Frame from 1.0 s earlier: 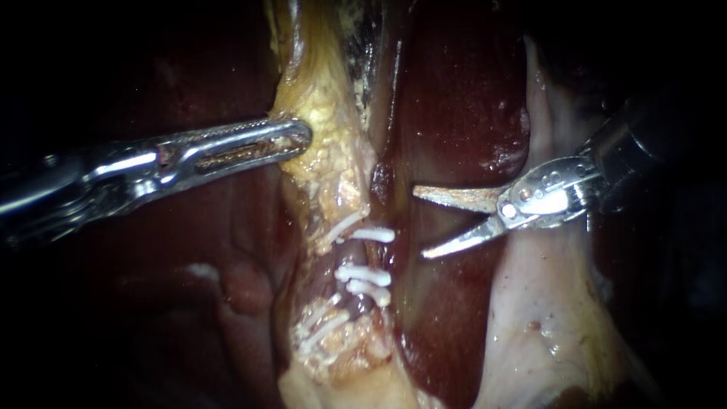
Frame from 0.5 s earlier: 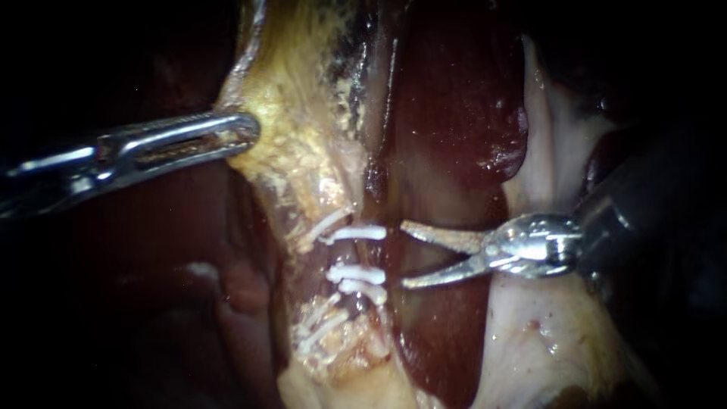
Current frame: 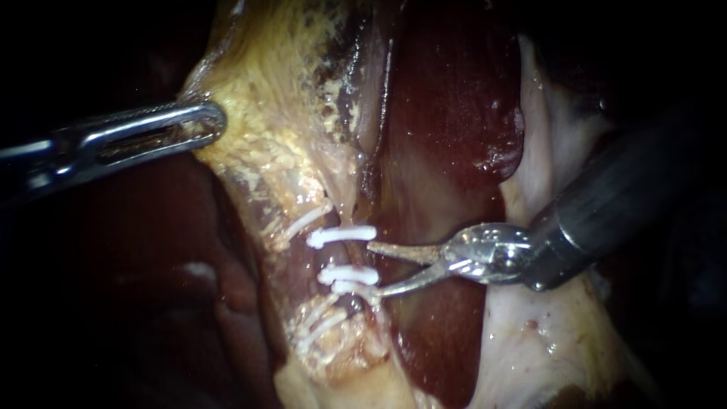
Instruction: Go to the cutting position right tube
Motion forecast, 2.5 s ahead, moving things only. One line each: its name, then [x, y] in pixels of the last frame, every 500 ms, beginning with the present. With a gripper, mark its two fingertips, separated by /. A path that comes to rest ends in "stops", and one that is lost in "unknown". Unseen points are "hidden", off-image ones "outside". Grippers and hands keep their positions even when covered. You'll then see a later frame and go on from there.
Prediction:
thin tube with white clips: [352, 254] [351, 254] [350, 257] [340, 261] stops
right gripper: [368, 247]/[377, 293] [351, 237]/[350, 279] [331, 250]/[334, 297] [309, 259]/[320, 301] [298, 263]/[310, 306] [286, 267]/[300, 311]

